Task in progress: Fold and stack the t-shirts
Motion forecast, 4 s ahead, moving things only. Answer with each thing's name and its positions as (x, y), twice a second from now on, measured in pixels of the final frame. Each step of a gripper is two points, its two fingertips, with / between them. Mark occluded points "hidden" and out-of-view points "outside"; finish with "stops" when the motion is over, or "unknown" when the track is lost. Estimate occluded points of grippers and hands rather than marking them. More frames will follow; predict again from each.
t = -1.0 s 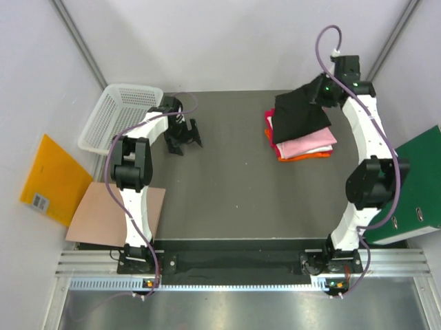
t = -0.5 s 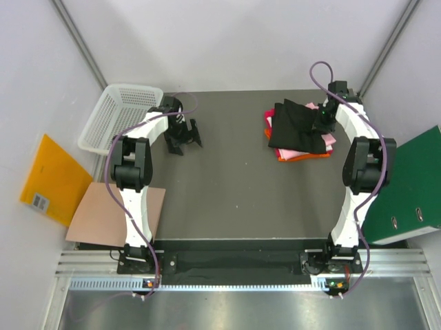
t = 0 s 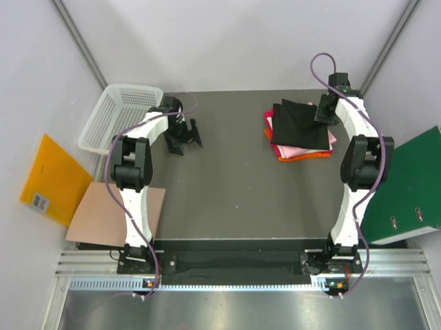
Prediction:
black t-shirt: (300, 126) (300, 127) (300, 129) (305, 126) (313, 126) (333, 125) (346, 121) (352, 118) (353, 119)
stack of pink, white, red and orange folded t-shirts: (300, 133) (300, 133) (300, 133) (300, 133) (305, 132) (324, 130) (337, 126) (343, 123) (344, 123)
green ring binder: (409, 190) (406, 192) (367, 210) stops
robot's left gripper: (183, 154)/(201, 146) (183, 155)/(201, 147) (184, 158)/(202, 150) (183, 161)/(202, 153) (184, 161)/(203, 153) stops
robot's right gripper: (319, 123)/(325, 125) (315, 123)/(338, 127) (282, 101)/(282, 101) (260, 143)/(260, 143) (282, 150)/(282, 150) (308, 150)/(308, 150) (316, 141)/(316, 141) (317, 138)/(323, 139) (287, 126)/(312, 126)

